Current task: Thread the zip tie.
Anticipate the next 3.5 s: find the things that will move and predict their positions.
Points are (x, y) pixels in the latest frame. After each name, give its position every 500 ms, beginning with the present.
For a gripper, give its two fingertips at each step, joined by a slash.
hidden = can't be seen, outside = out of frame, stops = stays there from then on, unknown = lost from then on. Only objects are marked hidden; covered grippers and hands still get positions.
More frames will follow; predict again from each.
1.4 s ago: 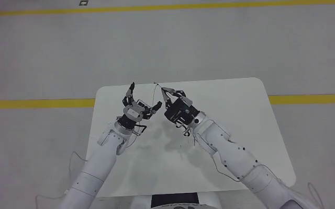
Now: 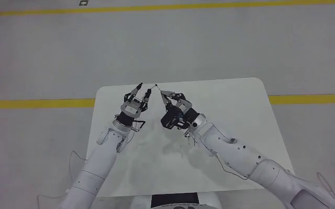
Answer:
thin black zip tie: (154, 89) (153, 90) (154, 89) (154, 89) (154, 90) (153, 89) (149, 88) (148, 86)
robot's left gripper: (152, 90)/(143, 84) (154, 91)/(147, 86) (150, 89)/(149, 89) (150, 90)/(148, 89) (152, 93)/(146, 88) (149, 90)/(149, 90) (143, 87)/(143, 87) (143, 87)/(143, 87)
robot's right gripper: (161, 91)/(161, 90) (159, 92)/(159, 92) (161, 93)/(161, 92) (161, 93)/(162, 92) (162, 93)/(162, 93) (162, 93)/(163, 92) (171, 103)/(197, 78) (172, 103)/(199, 78)

